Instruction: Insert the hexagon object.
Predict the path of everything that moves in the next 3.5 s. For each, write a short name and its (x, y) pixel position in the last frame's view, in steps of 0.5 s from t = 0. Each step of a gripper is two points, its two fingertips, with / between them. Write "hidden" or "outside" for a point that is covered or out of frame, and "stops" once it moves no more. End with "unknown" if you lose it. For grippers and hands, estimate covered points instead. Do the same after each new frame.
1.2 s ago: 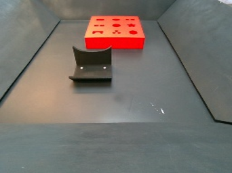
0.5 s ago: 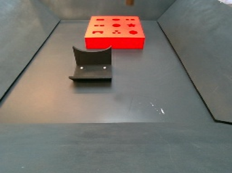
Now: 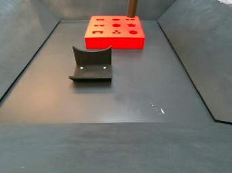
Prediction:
brown hexagonal peg: (132, 6) (133, 11) (134, 16) (134, 20) (134, 23) (134, 25) (134, 26) (133, 28)
robot gripper: outside outside outside (130, 16)/(140, 16) (130, 19)/(140, 20) (130, 21)/(140, 21) (130, 22)/(140, 23) (129, 24)/(138, 25)

